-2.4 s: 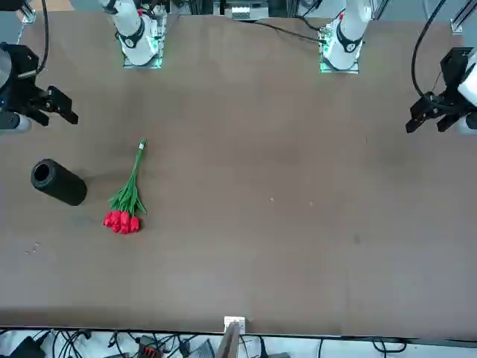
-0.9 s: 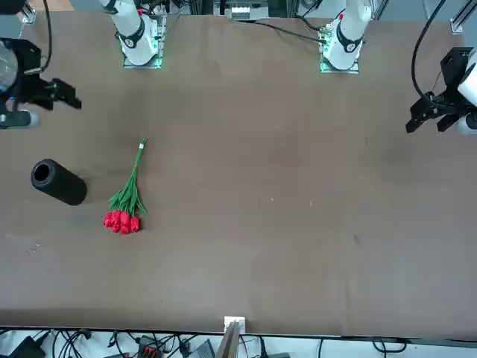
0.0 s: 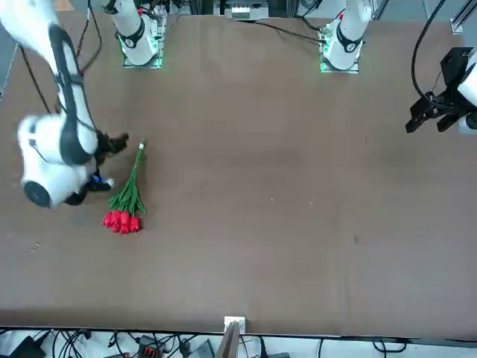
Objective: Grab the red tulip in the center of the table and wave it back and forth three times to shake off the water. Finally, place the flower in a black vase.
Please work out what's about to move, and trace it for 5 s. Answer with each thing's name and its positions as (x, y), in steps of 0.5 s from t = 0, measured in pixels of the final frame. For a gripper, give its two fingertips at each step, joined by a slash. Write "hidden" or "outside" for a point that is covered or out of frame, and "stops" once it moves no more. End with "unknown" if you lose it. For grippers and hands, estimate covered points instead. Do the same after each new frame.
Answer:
red tulip bouquet: (127, 197) (127, 197) (127, 197) (127, 197) (128, 197) (128, 197) (127, 200) (101, 213) (52, 217) (33, 201) (14, 184)
left gripper: (127, 137)/(123, 147) (139, 160)/(135, 170) (144, 170)/(140, 179) (145, 174)/(141, 184) (145, 176)/(142, 183) (142, 177)/(141, 182) (140, 179)/(138, 184) (124, 186)/(122, 192) (92, 193)/(90, 198) outside outside

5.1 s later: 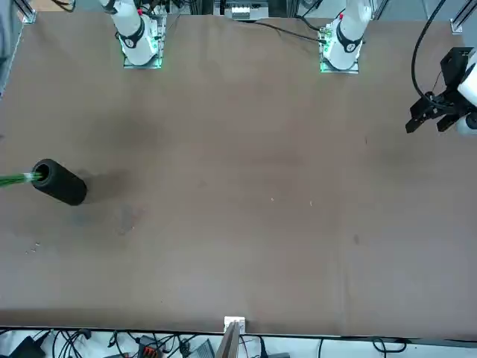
red tulip bouquet: (9, 180) (8, 179) (8, 178) (31, 181) (46, 178) (14, 154) (12, 153) (32, 165) (38, 161) (11, 147) (9, 152)
left gripper: outside outside outside outside (103, 159)/(98, 176) outside (19, 151)/(19, 165) (69, 146)/(70, 161) (68, 143)/(68, 158) (0, 148)/(1, 162) outside

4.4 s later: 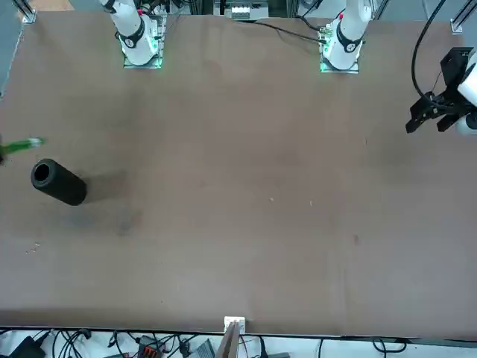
red tulip bouquet: (13, 148) (4, 146) (24, 171) (18, 165) (12, 159) (8, 155) (3, 150) (5, 169) (11, 172) stops
left gripper: (0, 148)/(1, 162) outside (58, 154)/(57, 169) (46, 150)/(45, 166) (37, 148)/(37, 163) outside outside outside (8, 169)/(7, 181) (4, 166)/(3, 179) (9, 169)/(7, 182)

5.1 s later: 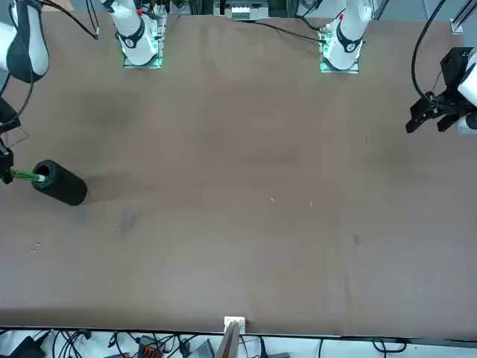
red tulip bouquet: (10, 175) (10, 174) (9, 178) (11, 183) (17, 178) (21, 171) (26, 164) stops
left gripper: (11, 170)/(9, 183) (20, 170)/(18, 183) (25, 171)/(23, 182) (29, 172)/(26, 182) (29, 166)/(21, 173) (28, 144)/(15, 143) (43, 118)/(33, 110) (65, 118)/(45, 116) (86, 118)/(57, 121) (80, 121)/(51, 123) (78, 123)/(48, 125)

